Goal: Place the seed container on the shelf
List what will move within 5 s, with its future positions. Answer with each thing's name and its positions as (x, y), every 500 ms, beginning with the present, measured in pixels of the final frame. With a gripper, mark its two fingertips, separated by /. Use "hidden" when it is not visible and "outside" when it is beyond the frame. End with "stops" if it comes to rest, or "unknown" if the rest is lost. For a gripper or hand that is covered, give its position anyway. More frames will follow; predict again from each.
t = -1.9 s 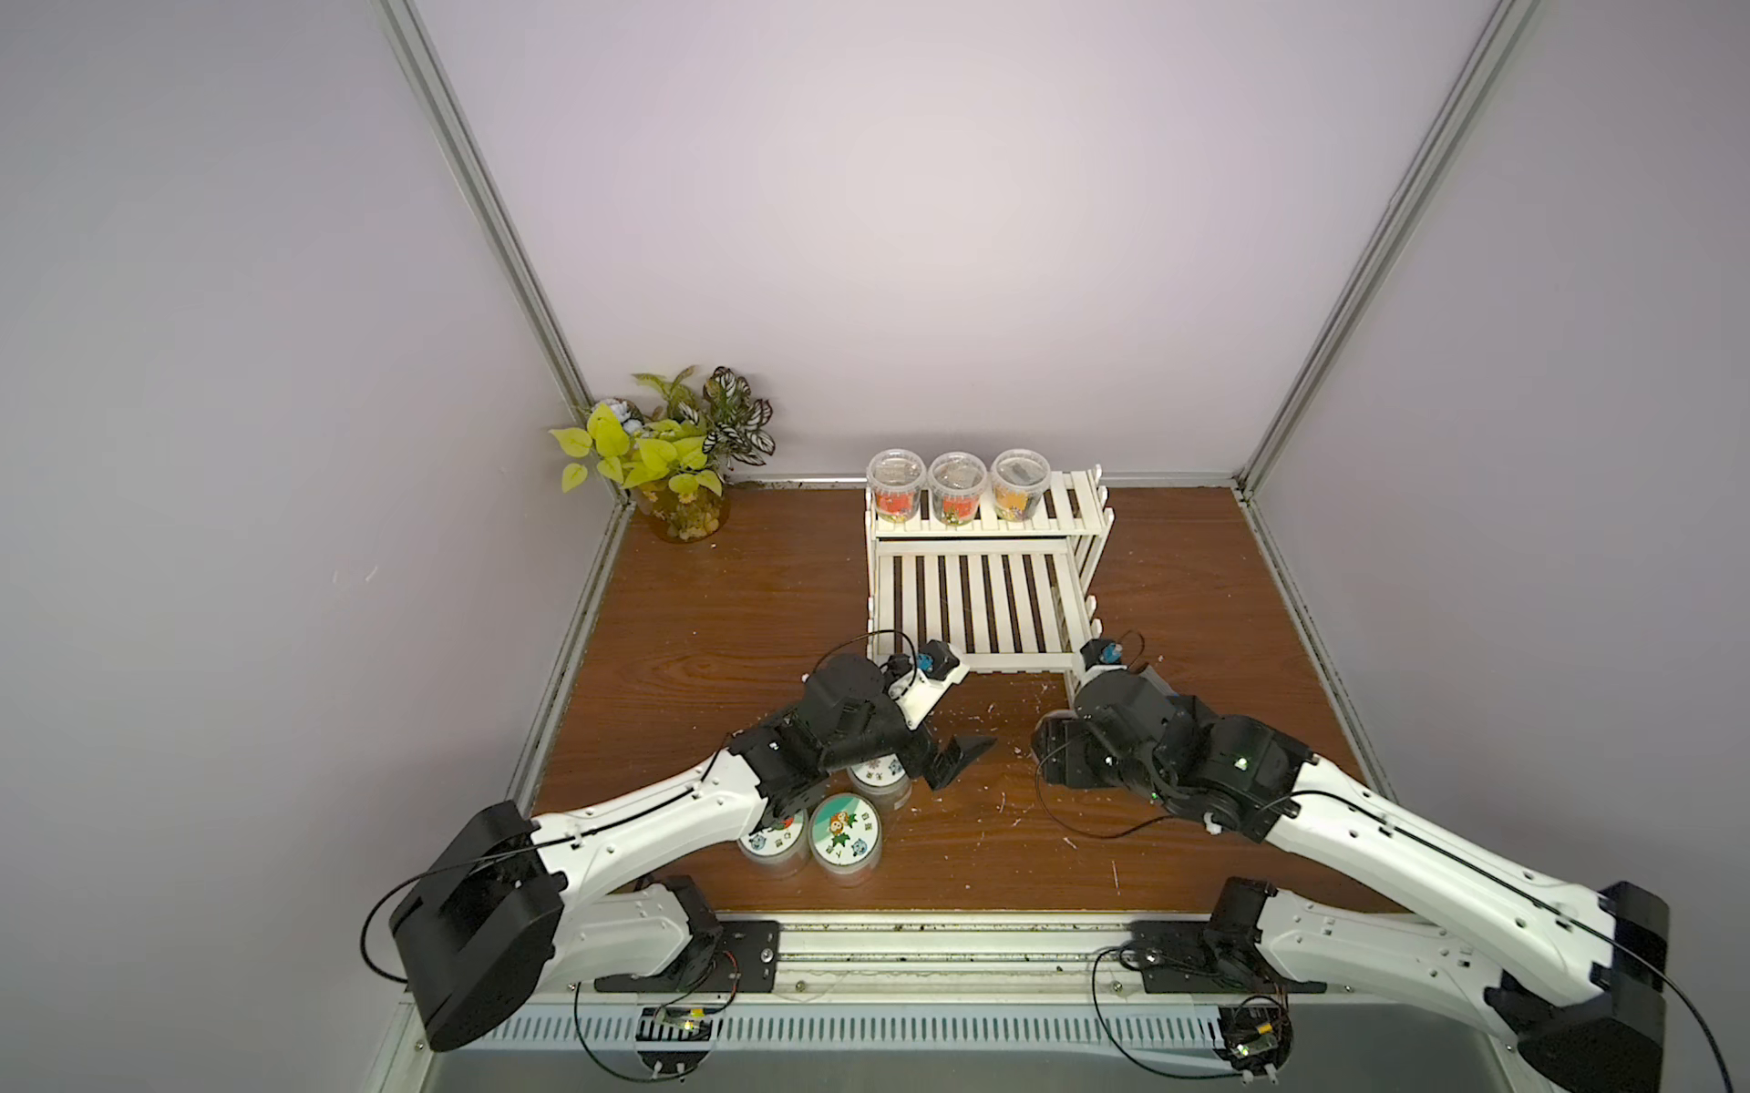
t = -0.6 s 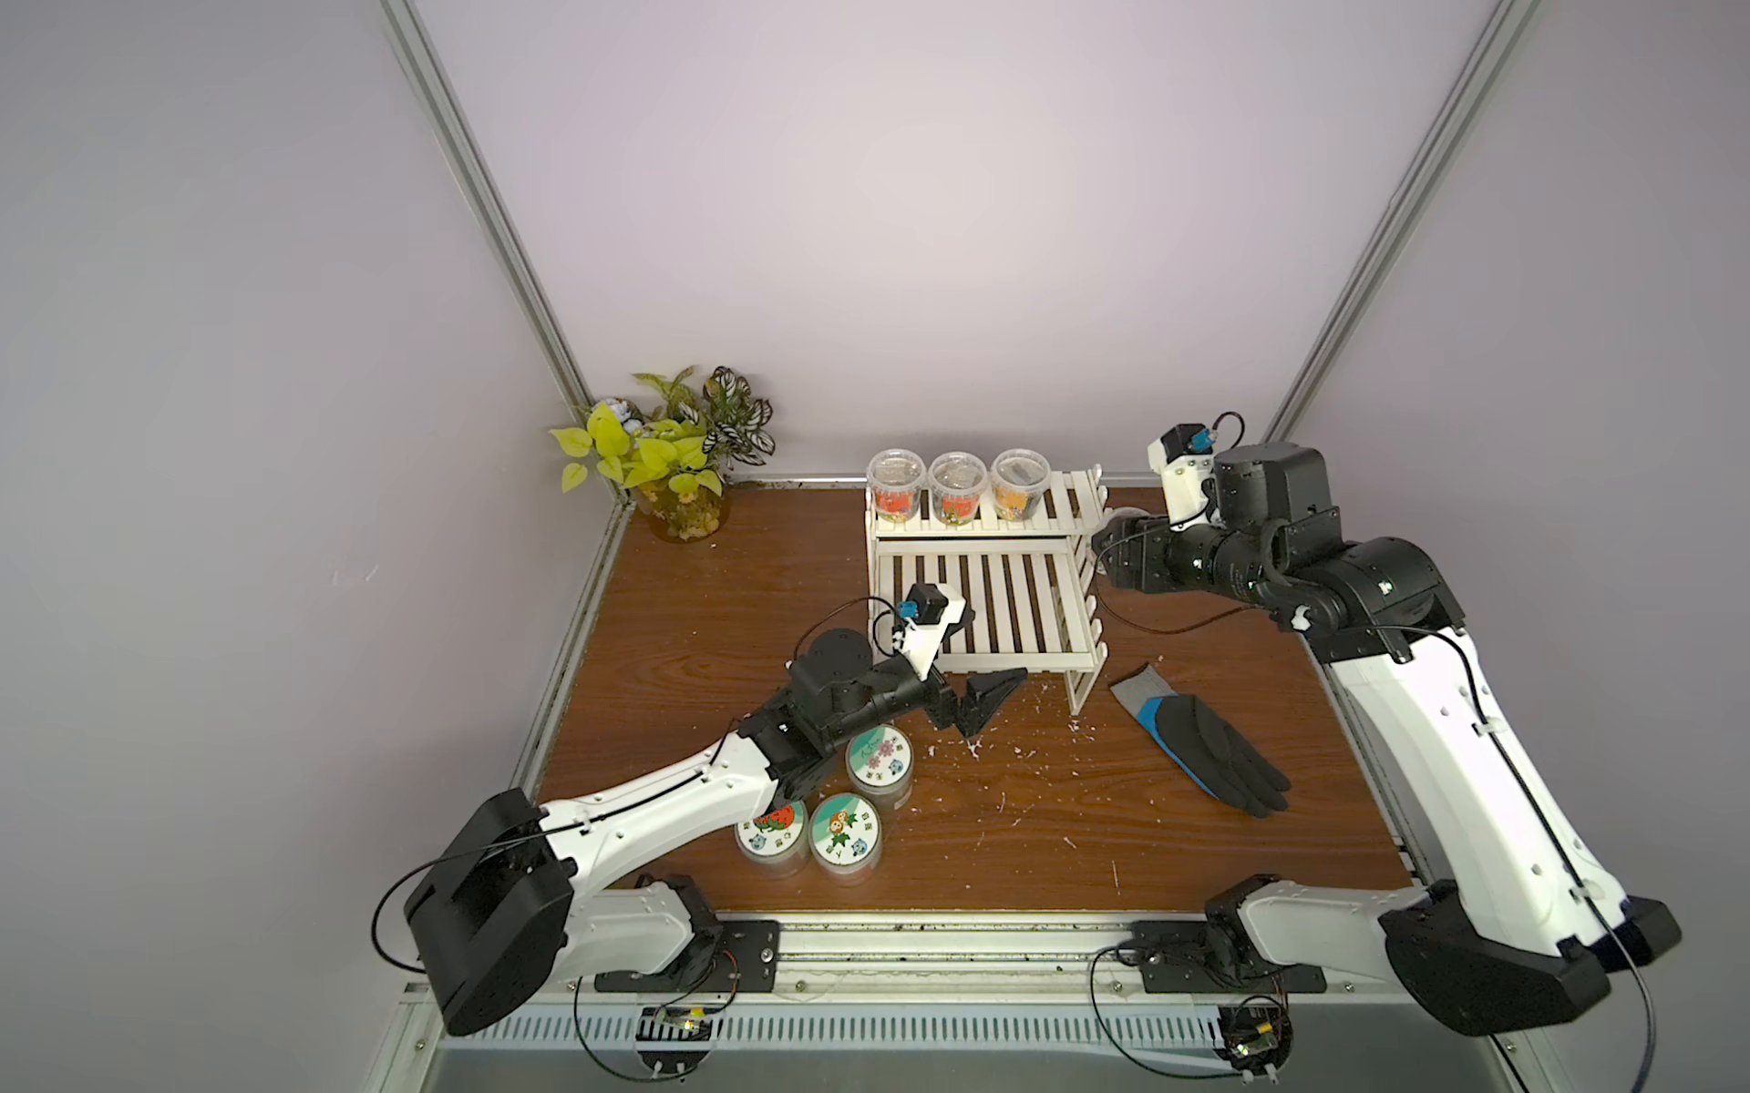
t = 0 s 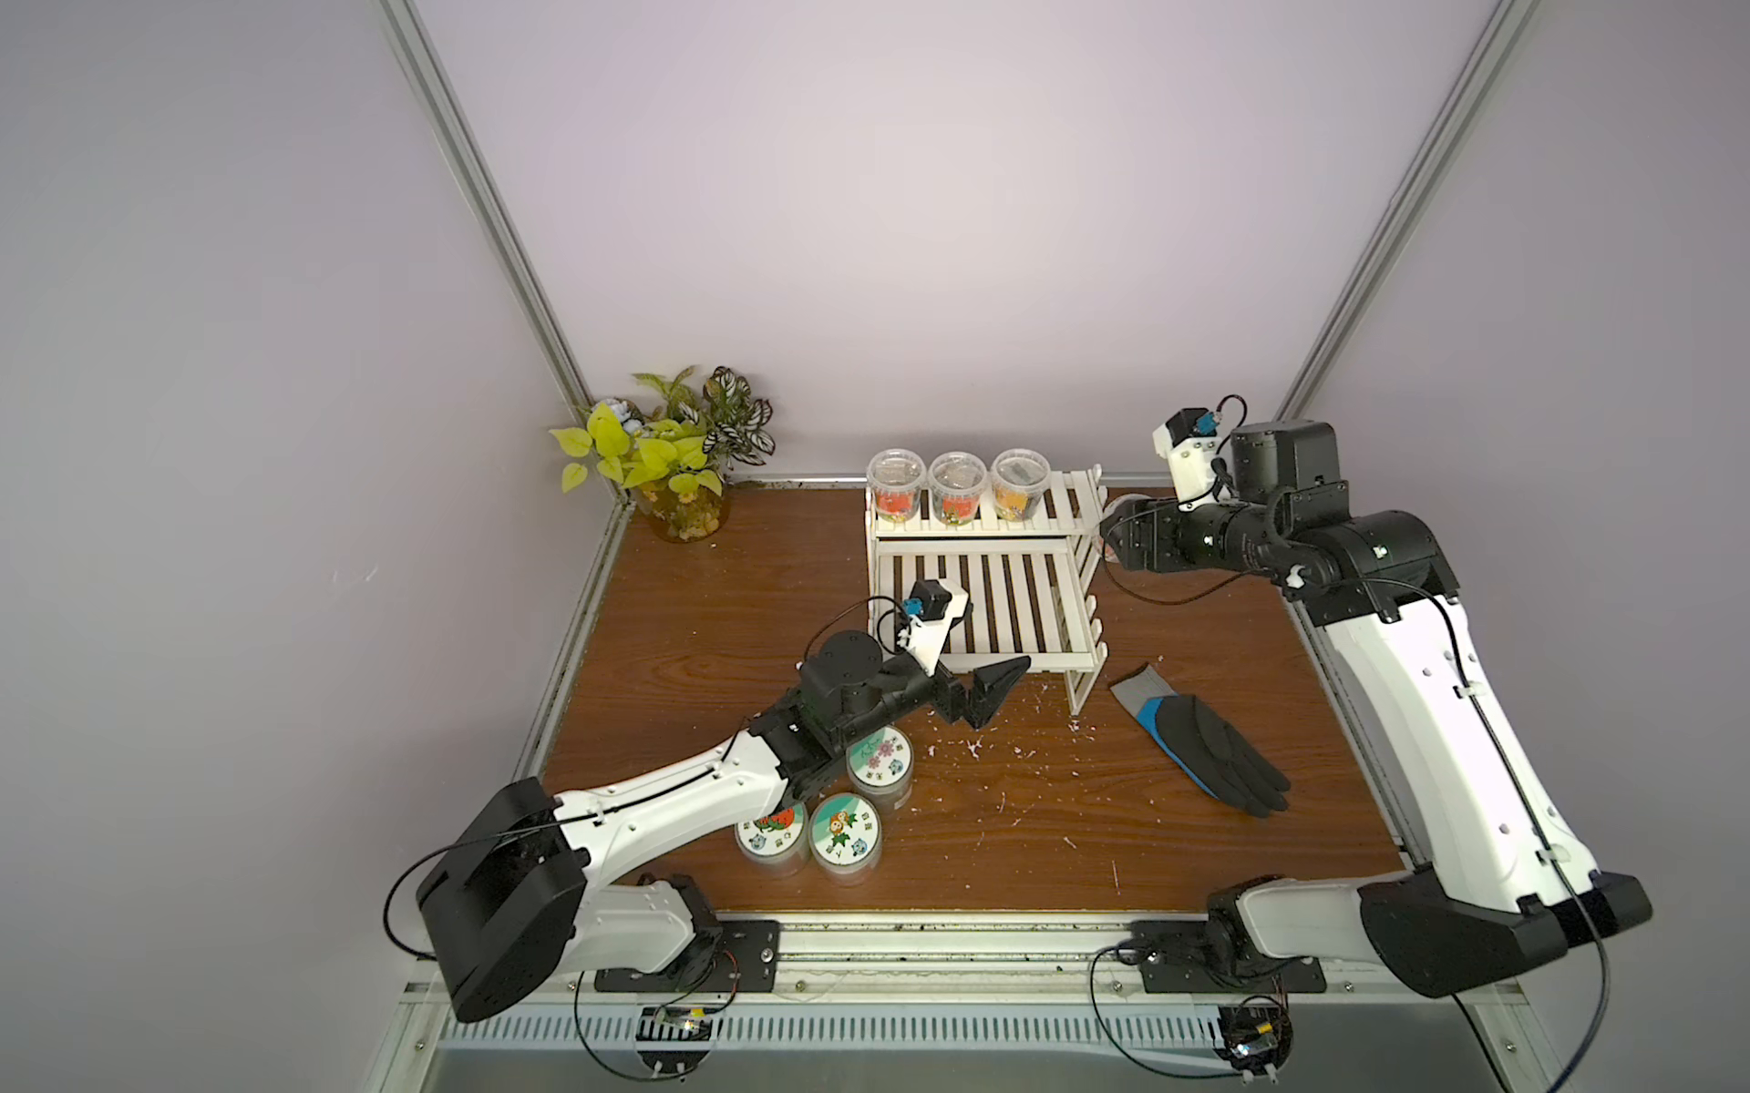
small clear seed cup with red label: (1124, 527) (1124, 524) (1122, 522) (1119, 520) (1116, 493) (1104, 481) (1090, 481) stops
robot's left gripper: (976, 612)/(1026, 661) (974, 615)/(1024, 663) (973, 602)/(1026, 647) (984, 590)/(1039, 632) (974, 587)/(1031, 628) (980, 574)/(1039, 612) stops
robot's right gripper: (1106, 525)/(1162, 521) (1109, 515)/(1162, 511) (1106, 517)/(1157, 513) (1104, 519)/(1155, 515) (1102, 494)/(1153, 491) (1086, 474)/(1135, 471) (1072, 473)/(1120, 471) (1066, 475)/(1116, 473) stops

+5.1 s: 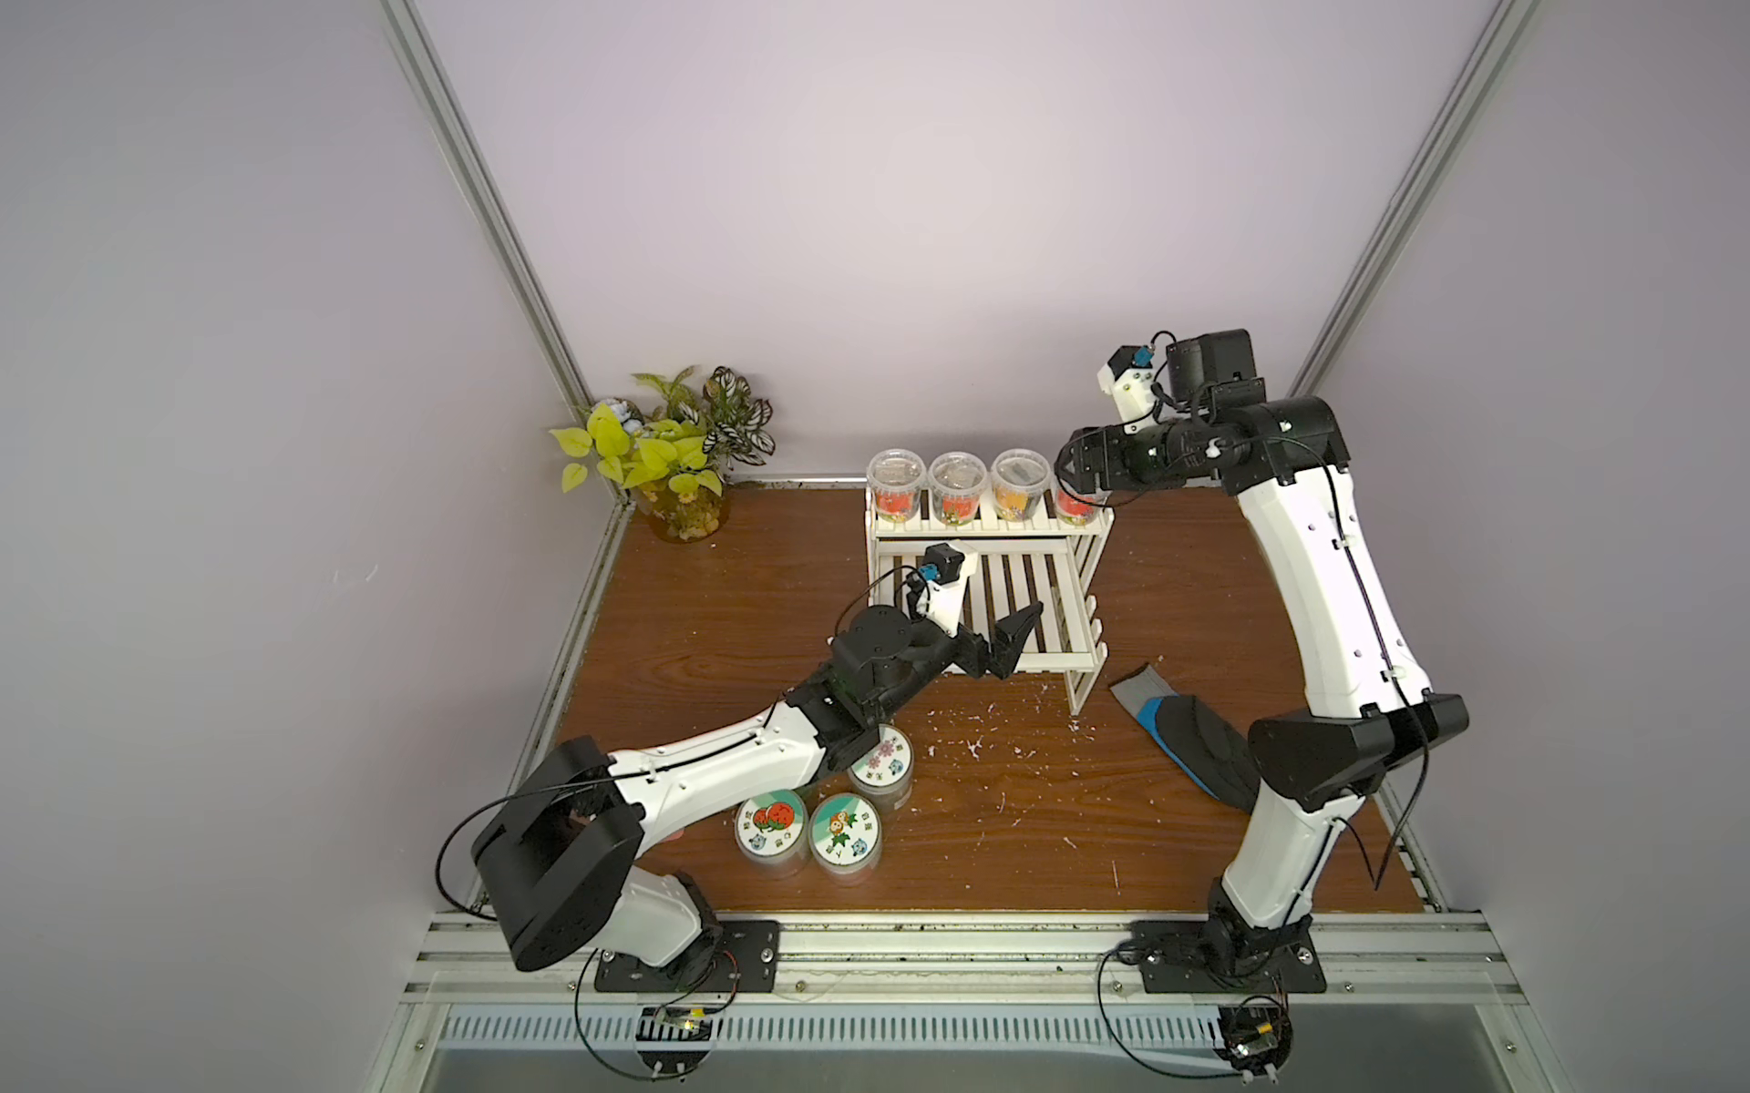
robot's left gripper: (981, 570)/(1040, 609) (999, 560)/(1057, 600) (1000, 561)/(1057, 601) (1000, 561)/(1057, 601) (1000, 561)/(1057, 601) (995, 562)/(1053, 601) (926, 591)/(984, 629) (869, 683)/(931, 709) (854, 720)/(916, 748) (859, 727)/(920, 758) (855, 742)/(913, 776)
robot's right gripper: (1057, 465)/(1112, 463) (1065, 476)/(1118, 473) (1065, 477)/(1113, 474) (1063, 475)/(1111, 472) (1060, 473)/(1109, 470) (1061, 469)/(1120, 465) (1079, 581)/(1119, 554) (985, 755)/(1018, 719) (973, 755)/(1016, 723) stops

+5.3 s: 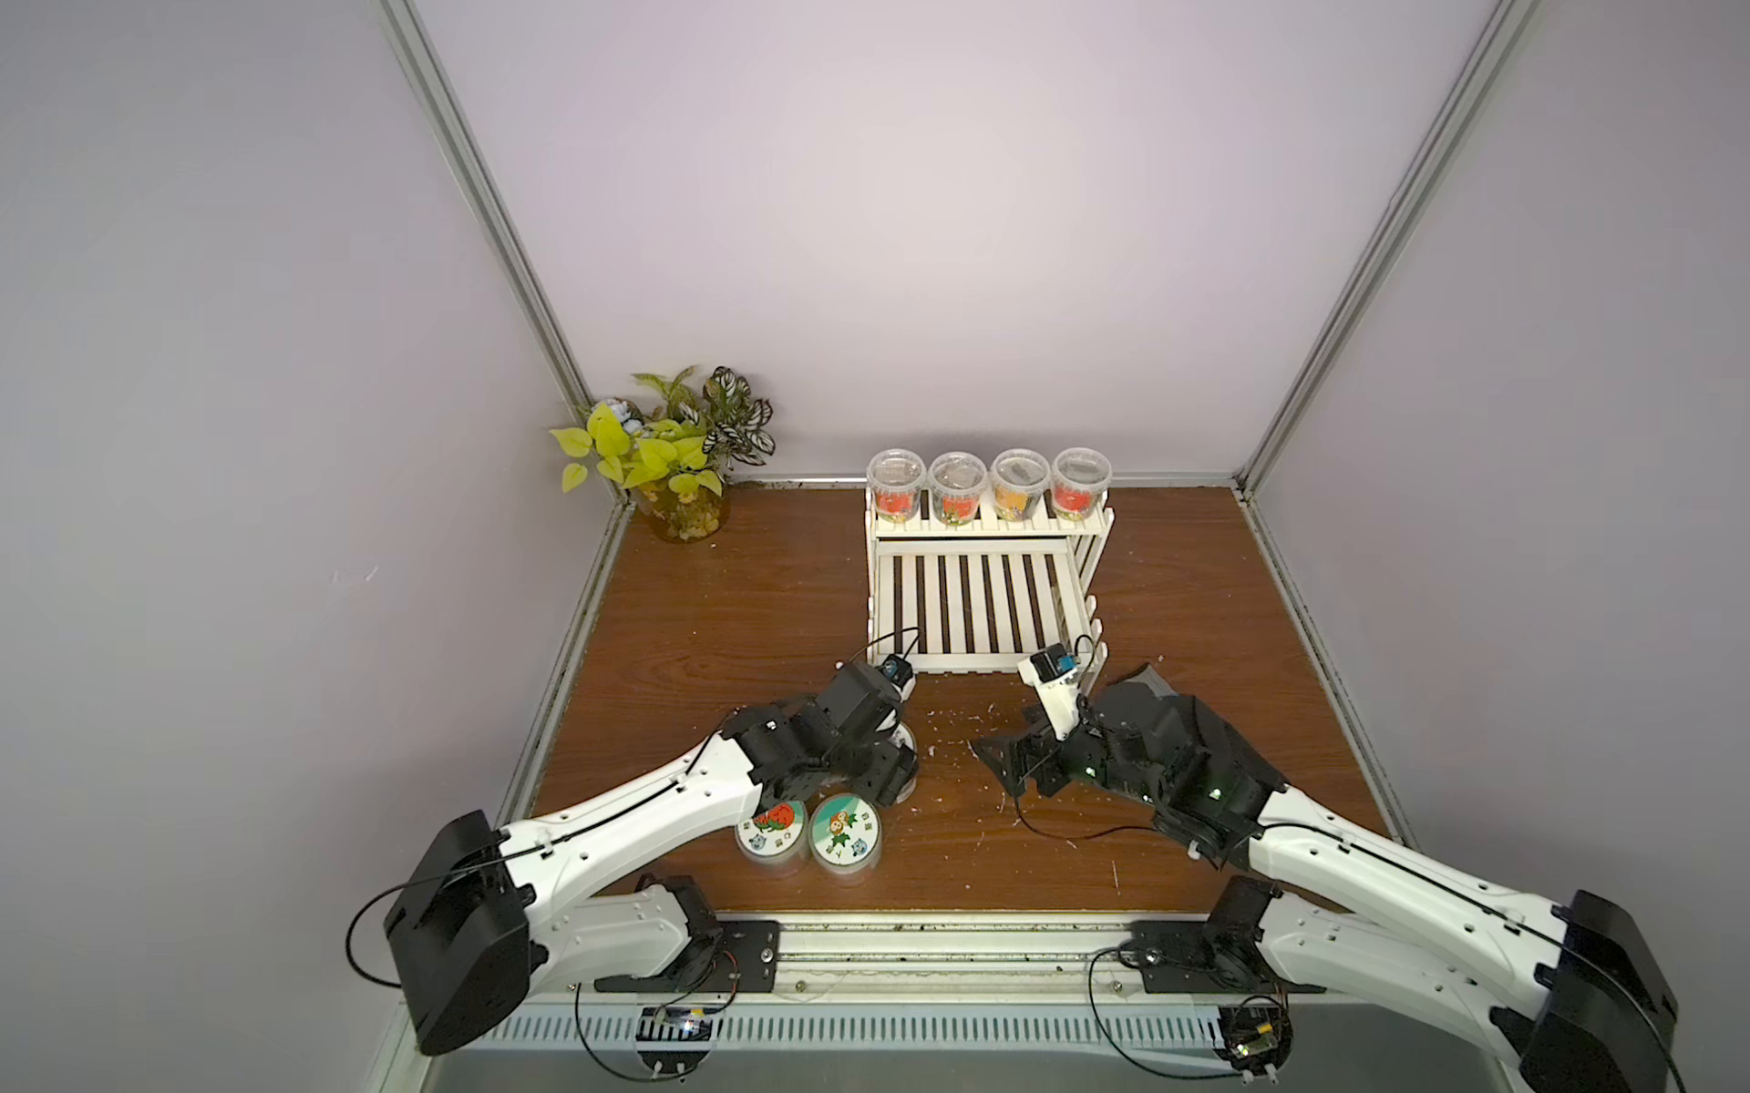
seed jar with pink flower lid: (883, 760) (924, 724) (926, 718) (927, 716) (928, 716) (930, 716) (932, 716) (938, 713) (962, 686) (964, 662) (958, 635)
robot's left gripper: (865, 736)/(913, 766) (902, 696)/(943, 741) (924, 677)/(948, 741) (926, 677)/(944, 743) (926, 679)/(944, 745) (927, 681)/(946, 746) (928, 682)/(948, 747) (930, 640)/(966, 714) (889, 602)/(947, 657) (786, 607)/(855, 625) (794, 633)/(853, 638)
robot's right gripper: (974, 744)/(1020, 713) (981, 753)/(1015, 696) (961, 774)/(974, 698) (942, 765)/(953, 687) (938, 765)/(945, 687) (934, 766)/(940, 692) (934, 766)/(938, 694) (938, 754)/(950, 693) (957, 726)/(980, 671) (954, 702)/(983, 654) (942, 668)/(977, 630)

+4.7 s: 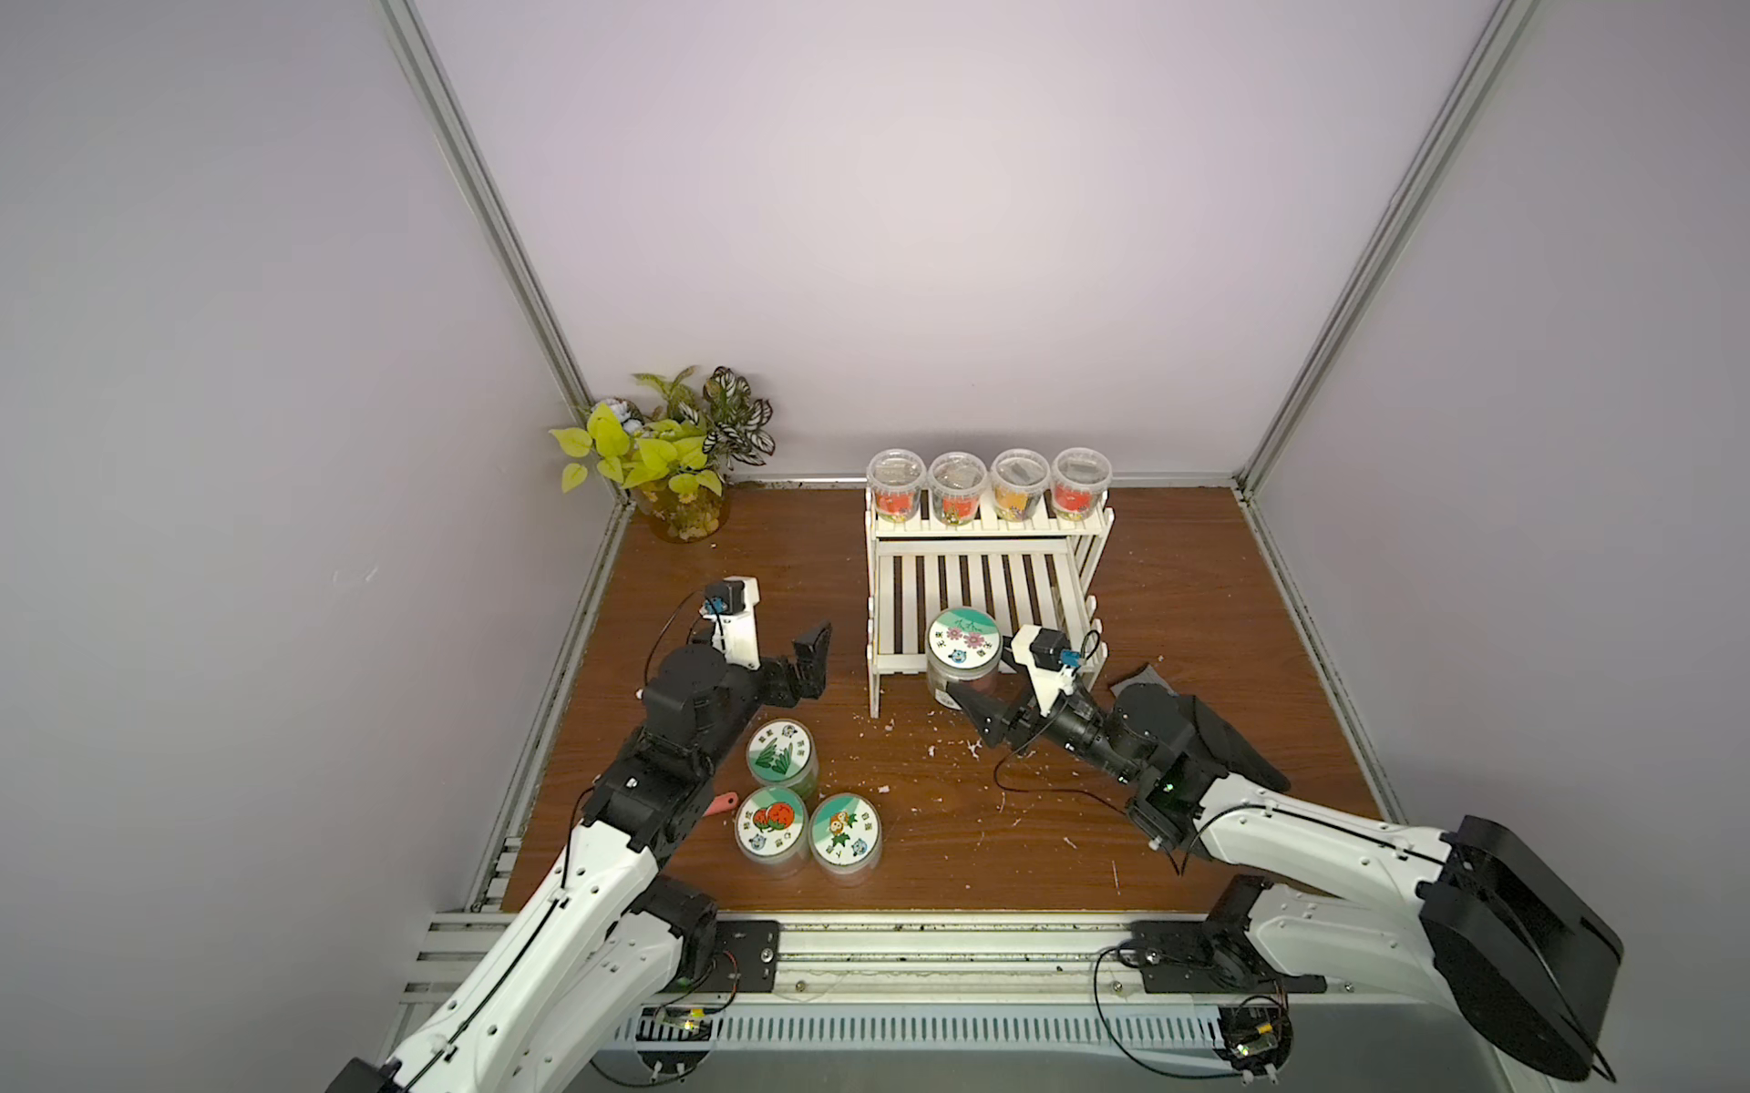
seed jar with pink flower lid: (962, 653) (954, 623) (932, 609) (919, 601) (918, 604) (914, 598) (912, 584) (915, 573) stops
robot's left gripper: (765, 620)/(831, 626) (803, 633)/(860, 639) (808, 633)/(863, 640) (810, 634)/(865, 643) (813, 638)/(868, 649) stops
robot's right gripper: (951, 688)/(982, 644) (934, 654)/(973, 621) (911, 637)/(954, 608) (896, 628)/(944, 599) (901, 632)/(951, 599) (903, 629)/(945, 603) (897, 604)/(942, 584) (897, 588)/(943, 572) stops

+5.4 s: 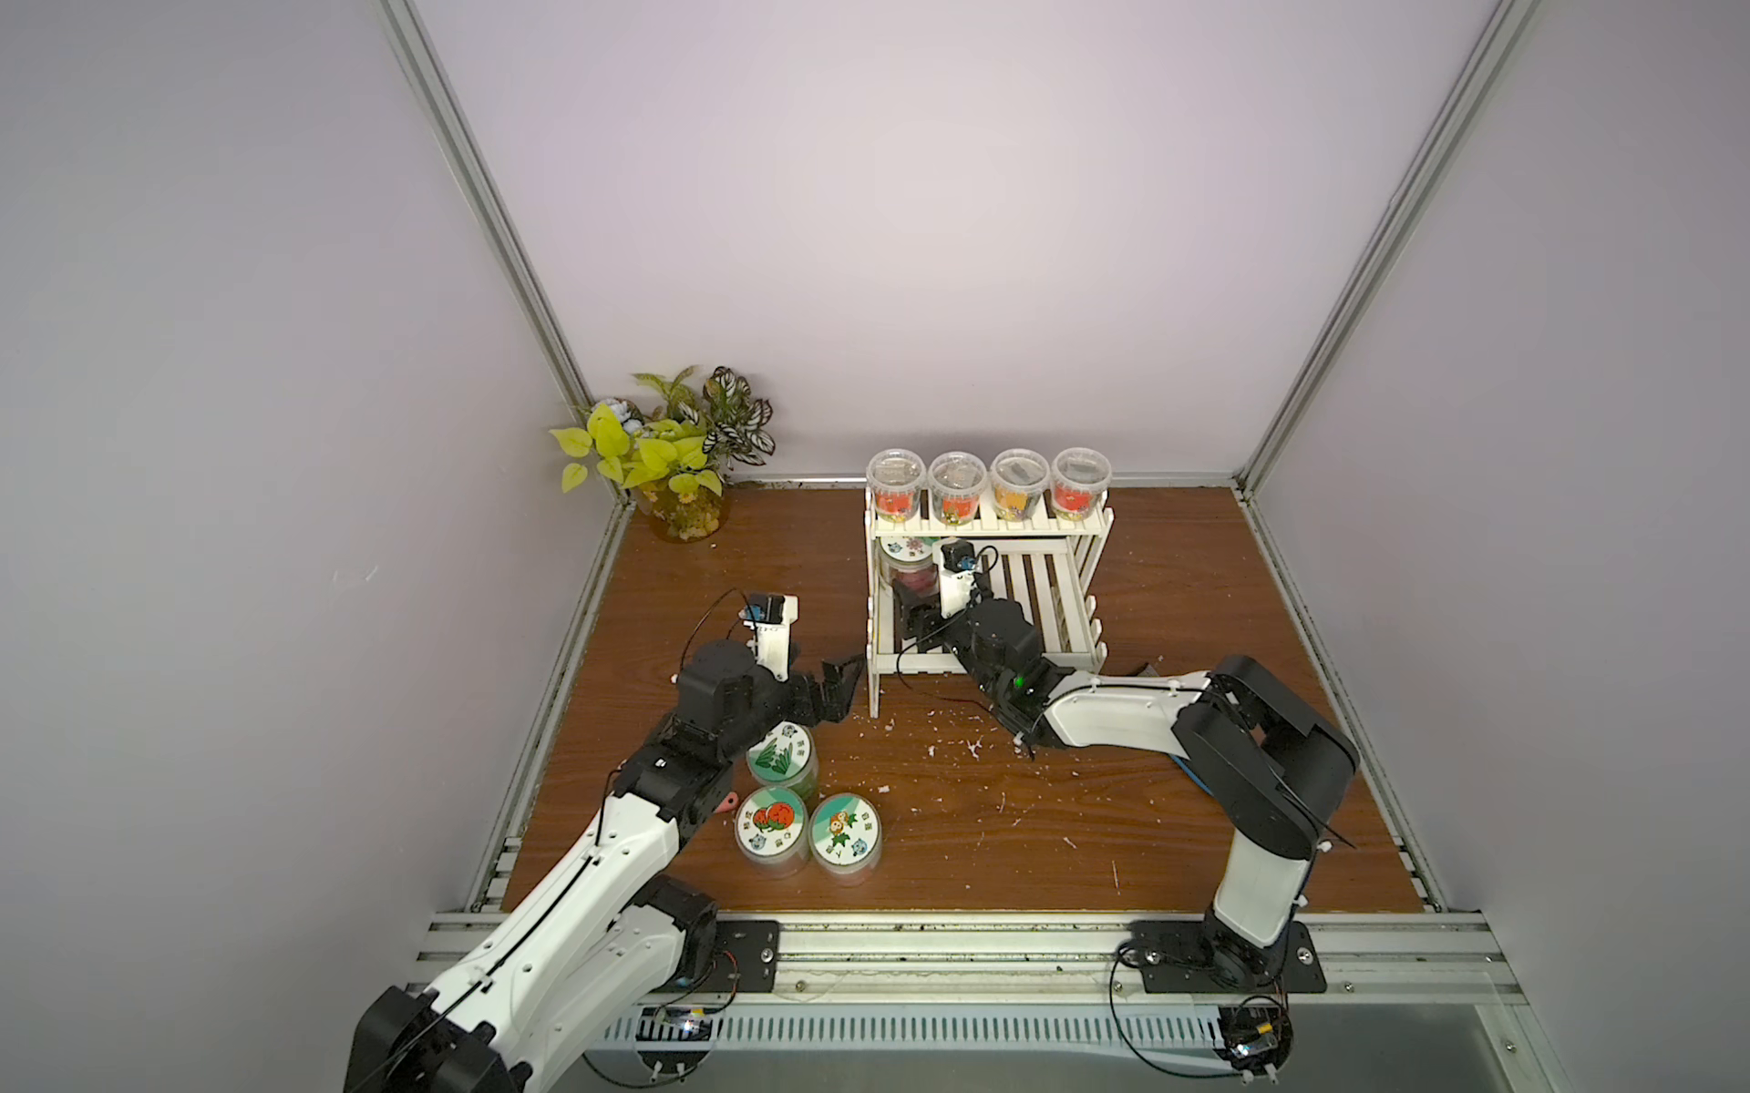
seed jar with sunflower lid: (845, 833) (845, 833) (845, 833) (845, 833) (845, 833) (845, 833) (846, 834) (857, 828) (904, 764) (937, 721) (941, 724)
robot's left gripper: (805, 649)/(862, 659) (792, 645)/(852, 650) (763, 667)/(827, 659) (847, 754)/(906, 773) (822, 797)/(893, 812) (816, 817)/(885, 837) (816, 828)/(880, 853) (829, 817)/(885, 846) (886, 708)/(934, 758) (922, 681)/(950, 742) (928, 687)/(952, 750)
robot's right gripper: (896, 582)/(941, 567) (907, 601)/(952, 584) (942, 651)/(983, 616) (957, 722)/(990, 677) (966, 762)/(994, 713) (945, 830)/(963, 771) (941, 828)/(960, 770) (956, 806)/(983, 749) (974, 780)/(1004, 706) (952, 783)/(970, 709) (946, 767)/(960, 696)

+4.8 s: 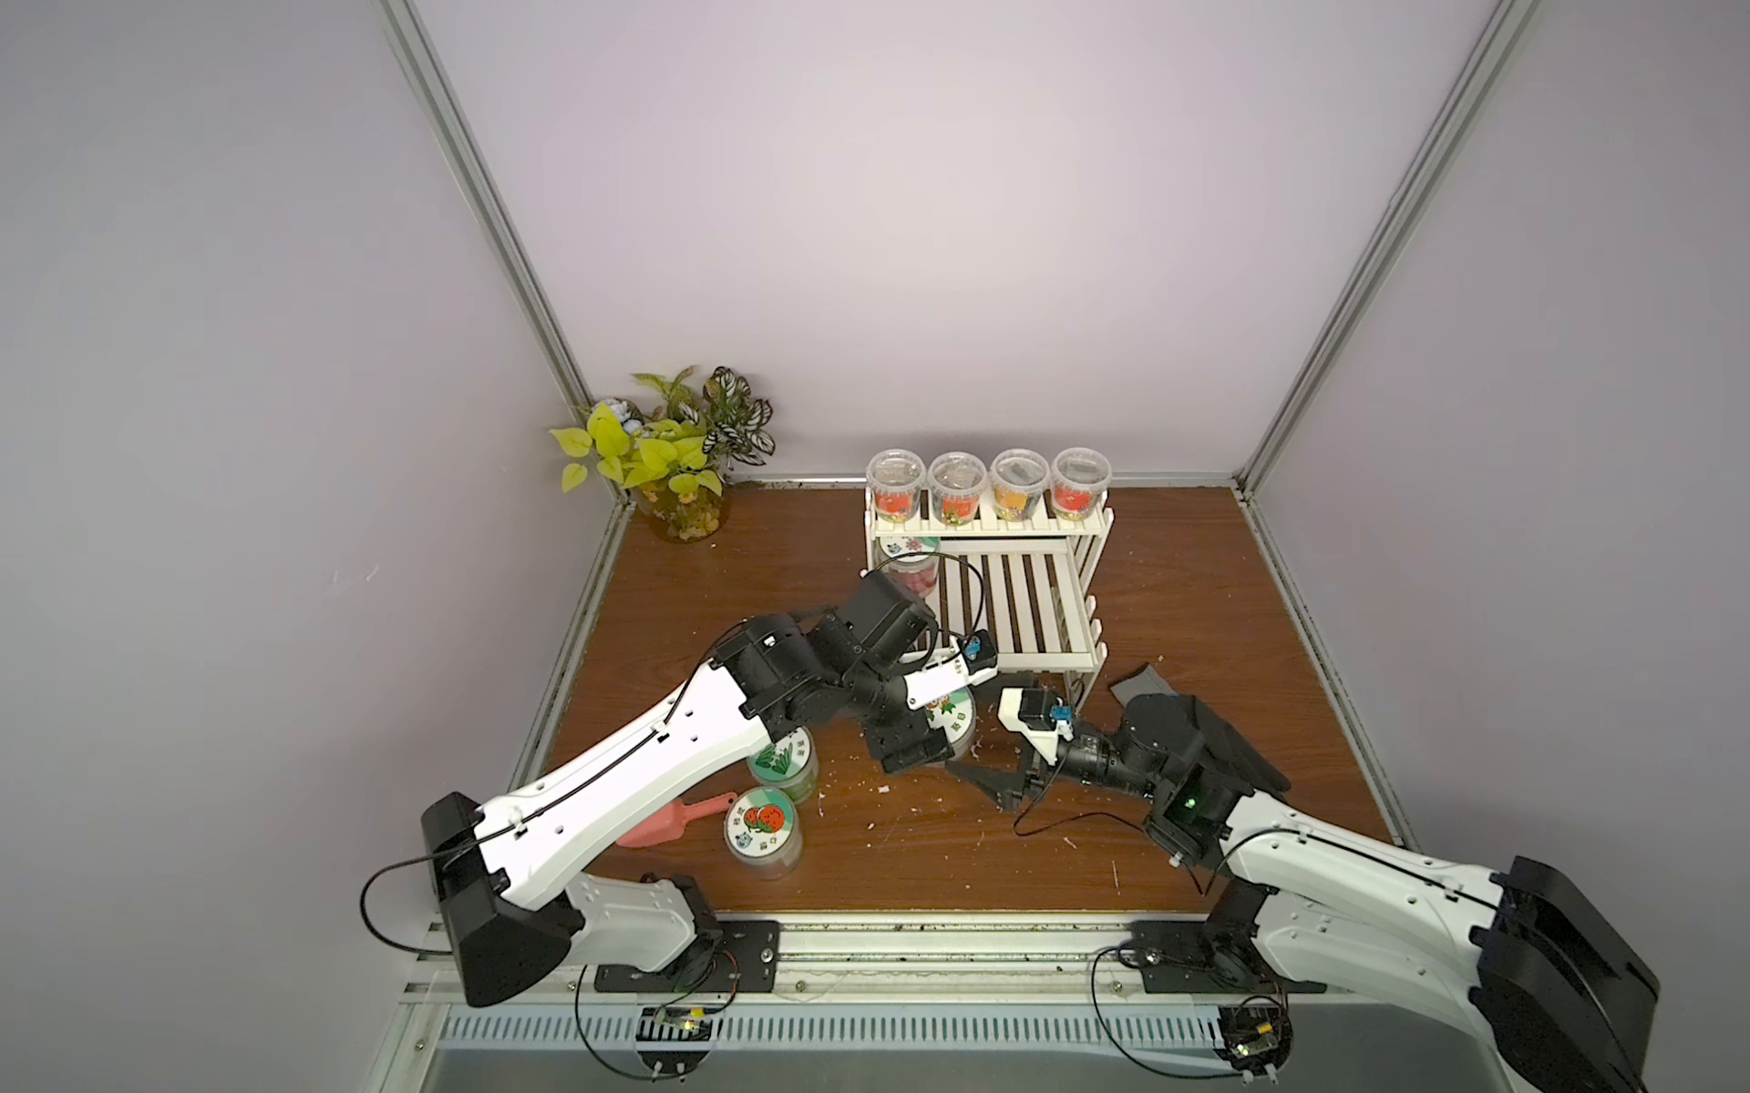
seed jar with sunflower lid: (941, 721) (946, 727) (949, 726) (973, 703) (1010, 660) (1031, 624) (1032, 610) (1034, 606) (1035, 605) (1038, 607) (1034, 593)
robot's left gripper: (927, 684)/(952, 747) (931, 692)/(953, 756) (932, 684)/(959, 759) (909, 632)/(959, 701) (863, 639)/(930, 671) stops
robot's right gripper: (949, 768)/(965, 694) (943, 774)/(954, 697) (940, 772)/(948, 704) (959, 759)/(978, 701) (992, 668)/(1035, 633) (1006, 635)/(1057, 616) (1008, 624)/(1062, 609) (1008, 619)/(1064, 605) (1005, 618)/(1069, 603) (1015, 630)/(1071, 620) (1020, 616)/(1063, 613)

